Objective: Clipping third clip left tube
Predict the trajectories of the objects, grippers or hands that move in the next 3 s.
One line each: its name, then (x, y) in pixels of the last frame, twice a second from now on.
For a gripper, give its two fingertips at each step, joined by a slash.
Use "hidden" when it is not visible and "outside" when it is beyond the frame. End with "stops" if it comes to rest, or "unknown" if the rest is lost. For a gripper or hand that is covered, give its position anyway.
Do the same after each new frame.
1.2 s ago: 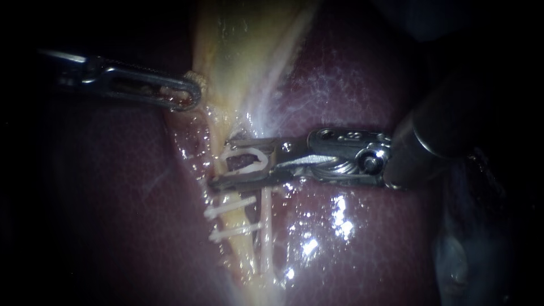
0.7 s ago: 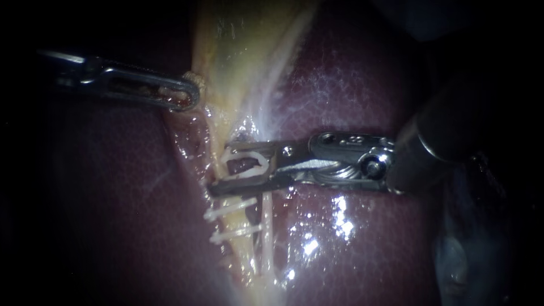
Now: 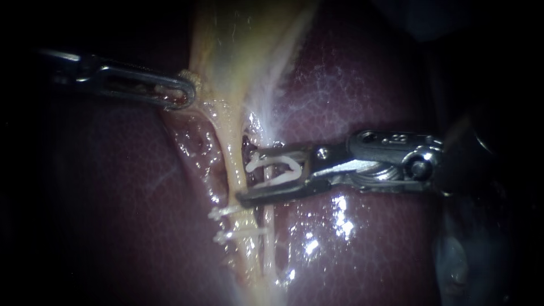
white surgical clip: (274, 173) (277, 171) (256, 172) (238, 168) (229, 156) (224, 141) (220, 144)
right gripper: (237, 200)/(250, 154) (242, 196)/(254, 152) (223, 193)/(237, 160) (206, 186)/(220, 160) (197, 173)/(206, 151) (190, 158)/(196, 143) (182, 156)/(184, 148)

